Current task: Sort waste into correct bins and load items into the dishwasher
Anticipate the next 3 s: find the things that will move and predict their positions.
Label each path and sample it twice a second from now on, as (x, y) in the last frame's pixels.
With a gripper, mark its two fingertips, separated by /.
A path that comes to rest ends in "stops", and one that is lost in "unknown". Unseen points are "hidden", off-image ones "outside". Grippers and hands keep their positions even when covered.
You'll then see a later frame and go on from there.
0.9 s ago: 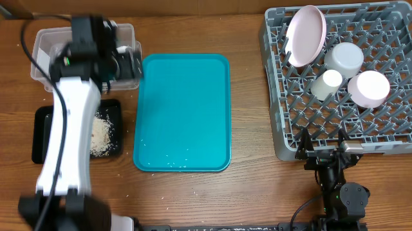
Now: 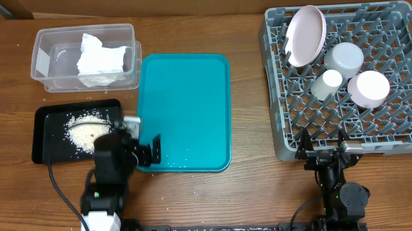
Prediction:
robot's left gripper: (127, 134)/(159, 136) (126, 136)/(158, 139) (122, 136)/(155, 139) (118, 134)/(152, 137) stops

